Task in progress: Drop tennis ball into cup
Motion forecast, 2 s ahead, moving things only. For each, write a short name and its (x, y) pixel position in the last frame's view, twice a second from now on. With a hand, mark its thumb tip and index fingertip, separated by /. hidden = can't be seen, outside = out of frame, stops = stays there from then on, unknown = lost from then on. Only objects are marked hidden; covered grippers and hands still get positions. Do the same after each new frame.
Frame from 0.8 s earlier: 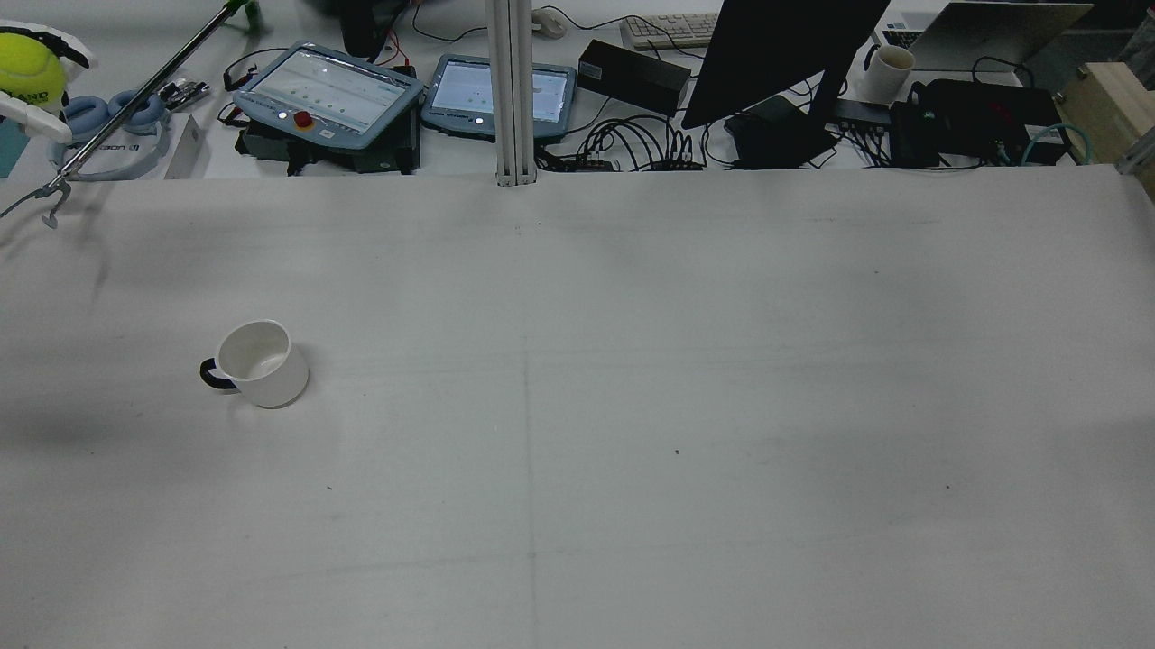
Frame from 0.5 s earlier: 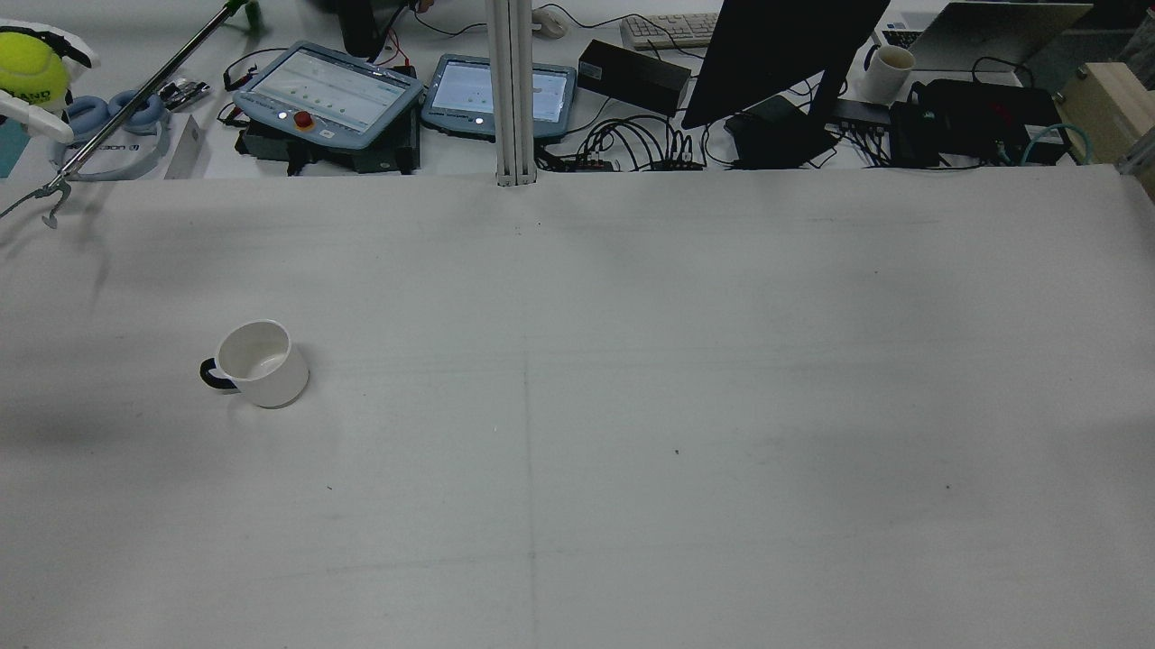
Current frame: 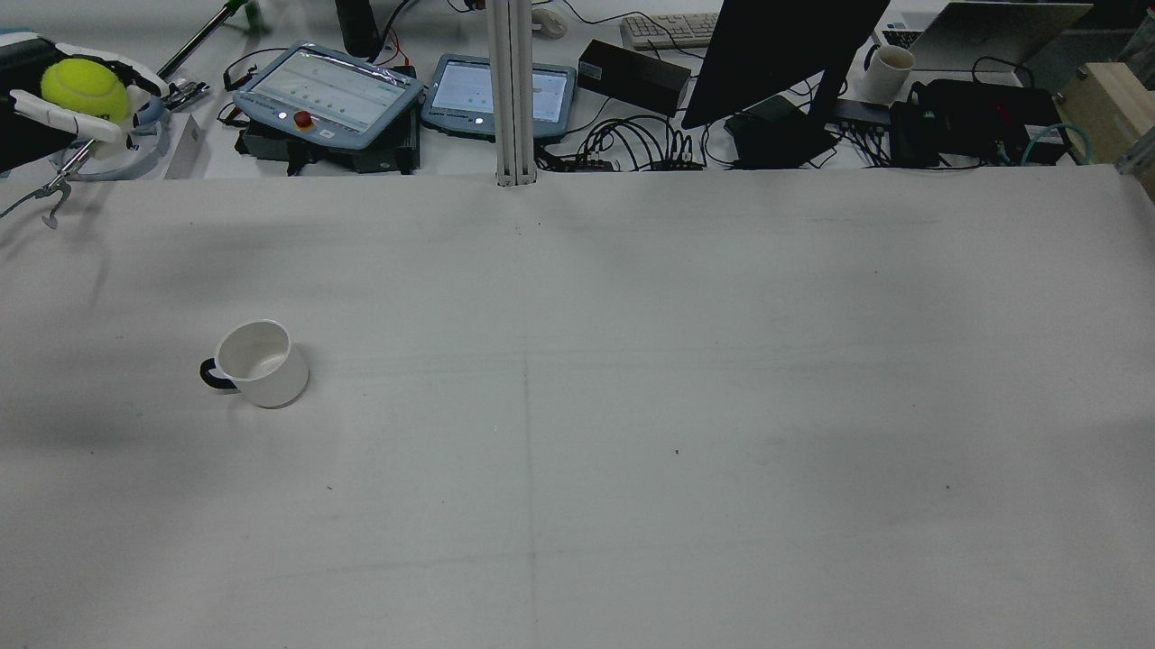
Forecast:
yellow tennis ball: (85, 97) (177, 172) (219, 224) (239, 296) (263, 353)
five-fingered robot hand: (123, 137)/(166, 92) (207, 202)/(257, 165) (235, 244)/(303, 201) (214, 270)/(295, 206) (208, 285)/(287, 213)

